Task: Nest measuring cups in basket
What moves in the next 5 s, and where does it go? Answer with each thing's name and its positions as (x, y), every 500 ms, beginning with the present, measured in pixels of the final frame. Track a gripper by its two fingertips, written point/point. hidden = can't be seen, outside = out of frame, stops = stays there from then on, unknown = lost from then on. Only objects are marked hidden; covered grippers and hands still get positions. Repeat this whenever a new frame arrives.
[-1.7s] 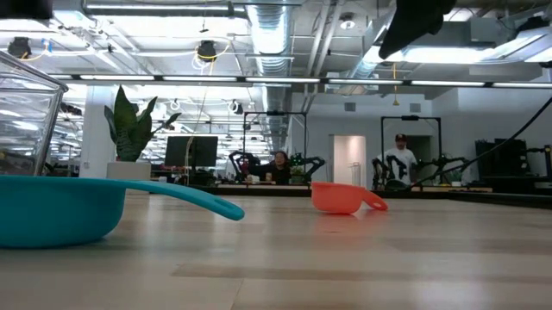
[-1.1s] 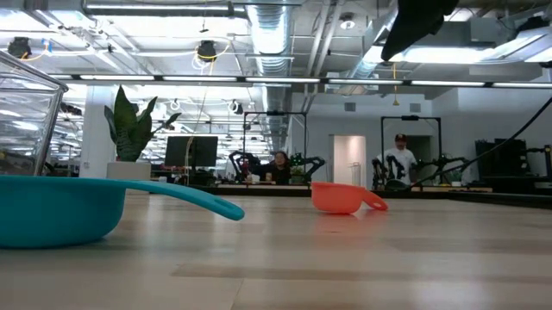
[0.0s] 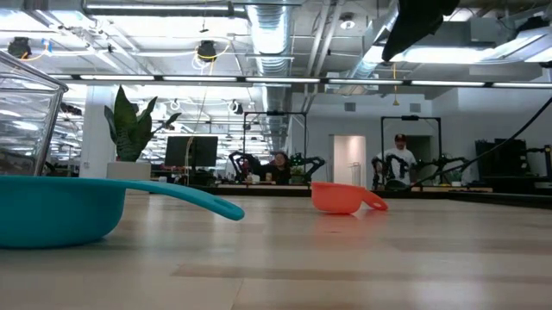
robot's left gripper: outside outside outside (206, 18)/(206, 18) (229, 45)/(229, 45) (177, 51)/(177, 51) (78, 65)/(78, 65) (69, 67)/(69, 67) (78, 80)/(78, 80) (74, 88)/(74, 88) (75, 88)/(75, 88)
robot's right gripper: (383, 58)/(383, 59) (383, 58)/(383, 59) (381, 57)/(381, 58) (377, 54)/(378, 55) (374, 58)/(374, 59) (345, 36)/(345, 38) (257, 16)/(258, 18) (209, 86)/(210, 87) (205, 94)/(206, 96) (151, 147)/(155, 150) (138, 149)/(151, 162)

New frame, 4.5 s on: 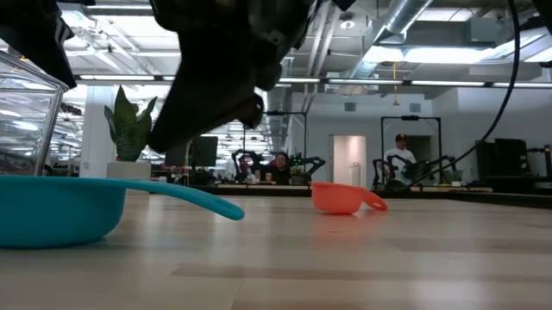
robot's left gripper: (74, 88)/(74, 88) (75, 88)/(75, 88) (76, 87)/(76, 87) (110, 60)/(110, 60) outside outside outside outside (266, 65)/(279, 32) (219, 135)/(206, 110) (168, 170)/(126, 164)
robot's right gripper: (151, 147)/(155, 150) (138, 149)/(151, 162) (146, 154)/(166, 174) (295, 161)/(307, 173) (386, 62)/(387, 63) (408, 28)/(413, 28) (414, 95)/(419, 97) (429, 140)/(433, 137) (449, 146)/(449, 143) stops

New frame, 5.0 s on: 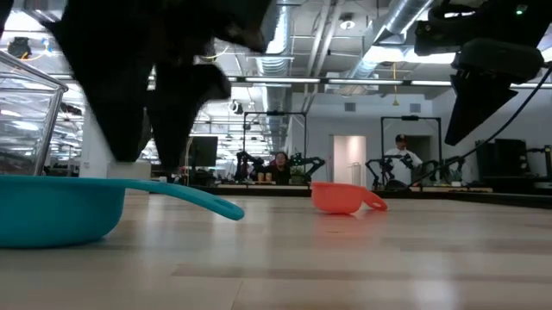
teal measuring cup: (79, 208) (79, 208) (123, 208) (120, 208) (118, 208) (182, 188) hidden hidden hidden hidden hidden
robot's left gripper: (168, 170)/(126, 164) (158, 191)/(106, 192) (181, 201)/(138, 208) (187, 200)/(135, 208) (184, 203)/(141, 207) (184, 203)/(182, 203) (249, 14)/(249, 14) outside outside outside outside
robot's right gripper: (448, 145)/(448, 142) (449, 145)/(450, 142) (449, 145)/(449, 142) (450, 145)/(450, 142) (450, 145)/(450, 142) (450, 145)/(450, 142) (449, 145)/(450, 142) (434, 144)/(437, 142) (431, 143)/(434, 143) stops

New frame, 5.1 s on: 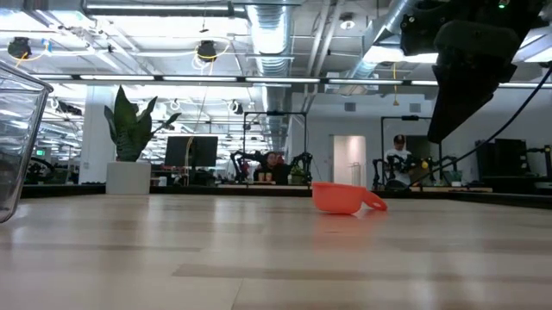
coral measuring cup: (343, 198) (343, 198) (343, 198) (343, 198) (343, 198) (321, 199) (224, 201) stops
robot's left gripper: outside outside outside outside outside outside outside (194, 5)/outside (196, 7)/(202, 1) (169, 84)/(176, 81) (185, 139)/(187, 139)
robot's right gripper: (430, 142)/(432, 142) (430, 142)/(432, 142) (430, 142)/(432, 142) (399, 131)/(402, 133) (336, 147)/(337, 150) (352, 207)/(354, 207) (327, 151)/(328, 155) (345, 155)/(346, 160) (354, 137)/(354, 144) outside outside

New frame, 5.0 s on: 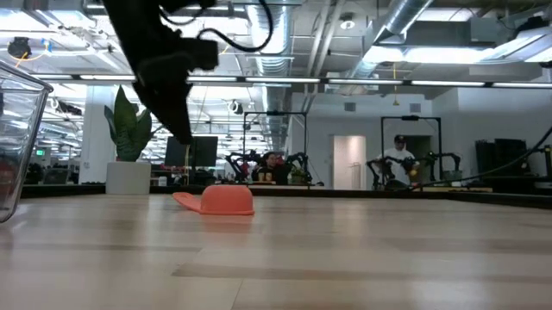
coral measuring cup: (222, 201) (222, 201) (222, 201) (210, 202) (201, 204) (199, 204) (199, 204) (199, 204) (200, 204) (192, 177) (148, 241)
robot's left gripper: (185, 139)/(187, 139) (191, 163)/(191, 164) (200, 180)/(200, 180) (170, 213)/(170, 213) (194, 159)/(194, 159) (140, 167)/(137, 165) (159, 177)/(141, 175) (147, 193)/(125, 193) (142, 215)/(119, 216) (148, 209)/(136, 209) (135, 209)/(133, 209)

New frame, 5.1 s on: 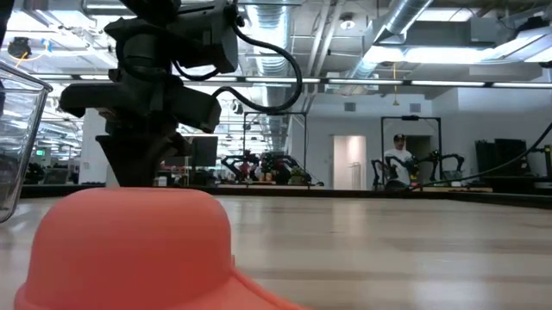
coral measuring cup: (138, 258) (138, 258) (138, 258) (138, 258) (138, 258) (138, 258) (150, 241) (161, 225) (171, 210) stops
robot's left gripper: (137, 209)/(136, 209) (240, 112)/(240, 111) outside outside outside outside outside stops
robot's right gripper: outside outside outside outside outside (218, 93)/(219, 94) (144, 185)/(146, 187) (161, 203)/(163, 204) (183, 202)/(185, 203) (208, 121)/(212, 125) (337, 116)/(344, 120)

